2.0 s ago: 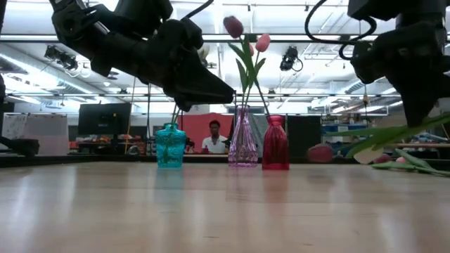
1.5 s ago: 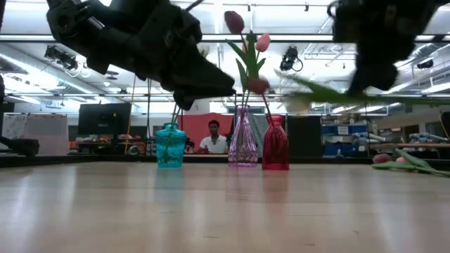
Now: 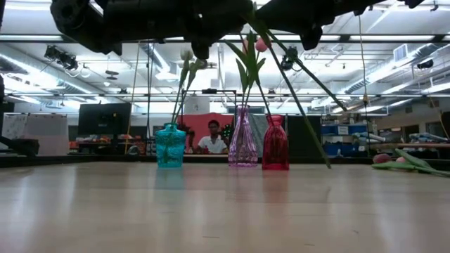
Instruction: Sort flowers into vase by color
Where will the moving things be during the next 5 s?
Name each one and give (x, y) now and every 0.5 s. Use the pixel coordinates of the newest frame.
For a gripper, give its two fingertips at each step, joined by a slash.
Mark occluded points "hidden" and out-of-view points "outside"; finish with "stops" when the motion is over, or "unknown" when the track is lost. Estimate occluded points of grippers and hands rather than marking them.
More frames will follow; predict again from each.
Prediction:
large red tulip: (277, 70) (262, 86) (255, 60) (260, 35) (273, 35) (276, 38) (273, 37) (272, 41) (272, 51) (269, 67) (265, 75)
white tulip: (288, 53) (304, 89) (324, 133) (341, 168) stops
robot's left gripper: (251, 16)/(252, 5) (251, 23)/(252, 16) (241, 20)/(241, 19) outside outside outside outside outside (282, 6)/(283, 6) (279, 44)/(283, 43) (266, 36)/(283, 29)
robot's right gripper: (259, 17)/(259, 23) (281, 40)/(282, 49) (311, 51)/(314, 56) (326, 77)/(331, 79) (328, 100)/(332, 101) (337, 113)/(340, 113) (345, 108)/(346, 109) (344, 103)/(344, 105) (342, 100)/(342, 103) stops

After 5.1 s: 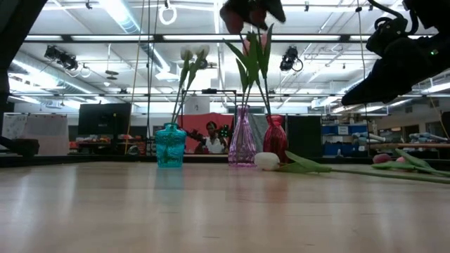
white tulip: (341, 168) (341, 168) (341, 168) (341, 168) (340, 169) (332, 131) (321, 82) (311, 34) (316, 32) (316, 33) (229, 23)
robot's left gripper: (266, 30)/(283, 23) outside outside (290, 63)/(304, 53) (238, 74)/(247, 66) (224, 83)/(233, 64) (251, 76)/(264, 56) (289, 28)/(305, 9) (289, 21)/(305, 1) (292, 12)/(297, 5) (270, 5)/(270, 4)
robot's right gripper: (343, 100)/(342, 102) (347, 110)/(344, 113) (355, 134)/(352, 136) (350, 153)/(347, 153) (348, 178)/(346, 176) (343, 164)/(343, 164) (303, 80)/(303, 80) (292, 18)/(291, 19) (300, 17)/(300, 17) (302, 18)/(302, 19) (314, 23)/(309, 32)

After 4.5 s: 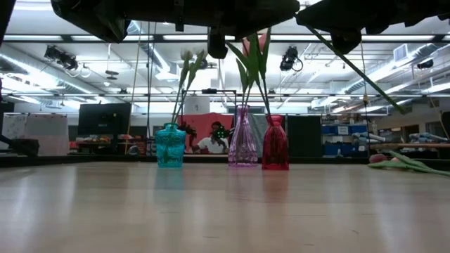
white tulip: (316, 33) (229, 23) (171, 25) (160, 42) (161, 57) (162, 71) (162, 82) stops
small dark red tulip: (409, 166) (409, 166) (409, 166) (409, 166) (409, 166) (409, 166) (409, 166) (409, 166) (409, 166) (389, 151) (356, 126)
pink tulip: (419, 164) (419, 164) (419, 164) (419, 164) (419, 164) (419, 164) (419, 164) (419, 164) (420, 165) (406, 165) (381, 165)
robot's left gripper: (292, 12)/(297, 5) (270, 5)/(270, 4) (182, 24)/(182, 23) (163, 34)/(163, 34) (165, 56)/(165, 56) (170, 90)/(171, 89) (151, 80)/(159, 78) (141, 51)/(144, 45) (125, 35)/(125, 27) (120, 32)/(118, 22) (120, 29)/(114, 19)
robot's right gripper: (302, 18)/(302, 19) (314, 23)/(309, 32) (317, 47)/(313, 52) (315, 58)/(312, 63) (315, 57)/(311, 61) (315, 58)/(312, 62) (347, 105)/(346, 109) (410, 154)/(419, 152) (402, 166)/(411, 164) (404, 168)/(412, 166) (391, 164)/(391, 164)

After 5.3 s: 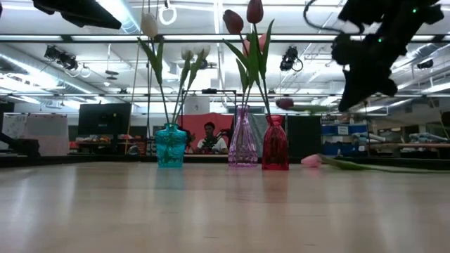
small dark red tulip: (336, 111) (325, 69) (303, 42) (291, 46) (279, 63) (266, 81) (261, 89) stops
pink tulip: (366, 165) (367, 166) (367, 166) (367, 166) (367, 166) (367, 166) (365, 166) (361, 165) (357, 165) (333, 134) (287, 90)
robot's left gripper: (121, 26)/(112, 19) (127, 19)/(119, 8) (134, 26)/(121, 14) (139, 31)/(131, 23) (145, 41)/(138, 33) (139, 47)/(133, 39) (139, 48)/(133, 40) (140, 47)/(135, 40) (140, 49)/(134, 42) (134, 36)/(125, 27) (134, 43)/(126, 34)
robot's right gripper: (341, 111)/(341, 111) (318, 66)/(318, 66) (302, 36)/(302, 36) (292, 37)/(292, 37) (274, 46)/(275, 46) (271, 70)/(272, 71) (307, 115)/(311, 118) (366, 162)/(369, 160) (378, 174)/(379, 174) (339, 139)/(339, 139) (284, 85)/(284, 85)

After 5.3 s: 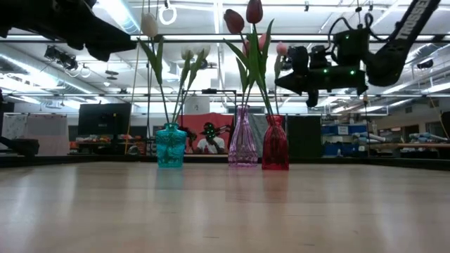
pink tulip: (278, 83) (275, 69) (267, 57) (260, 54) (256, 53) (252, 62) (252, 79) stops
robot's right gripper: (276, 81)/(276, 81) (279, 60)/(279, 60) (270, 45)/(270, 45) (264, 45)/(264, 45) (257, 44)/(257, 44) (247, 65)/(248, 66) (247, 82)/(249, 85) (256, 73)/(258, 78) (254, 59)/(256, 64) (249, 60)/(251, 65) (264, 58)/(265, 63)

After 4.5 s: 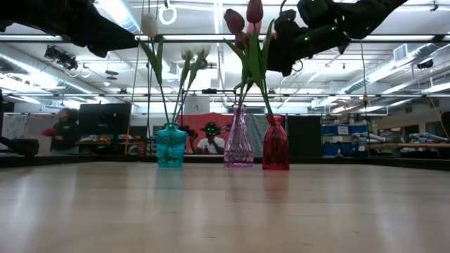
large red tulip: (263, 74) (263, 74) (263, 74) (263, 74) (263, 74) (262, 73) (264, 69) (268, 64) (266, 65) (271, 65) (271, 65)
small dark red tulip: (259, 91) (259, 91) (259, 91) (259, 91) (259, 91) (258, 91) (262, 88) (266, 84) (265, 86) (270, 86) (270, 86)
red glass vase: (276, 143) (276, 143) (276, 143) (276, 143) (276, 143) (275, 143) (281, 141) (289, 140) stops
dark red tulip: (253, 76) (253, 76) (253, 76) (253, 76) (253, 76) (253, 75) (256, 69) (258, 63) (257, 65) (263, 65) (263, 65)
robot's left gripper: (139, 45)/(135, 39) (139, 43)/(136, 36) (139, 38)/(136, 31) (139, 38)/(136, 31) (139, 38)/(135, 32) (138, 42)/(134, 36) (138, 42)/(134, 36) (138, 42)/(135, 35) (137, 45)/(134, 38) (132, 35)/(127, 26) (125, 25)/(118, 17)
robot's right gripper: (249, 60)/(251, 65) (264, 58)/(265, 63) (287, 65)/(288, 71) (288, 99)/(287, 103) (269, 109)/(272, 113) (264, 129)/(267, 131) (269, 117)/(267, 122) (280, 123)/(276, 126) (272, 124)/(270, 125) (275, 121)/(272, 126) (304, 83)/(299, 95)

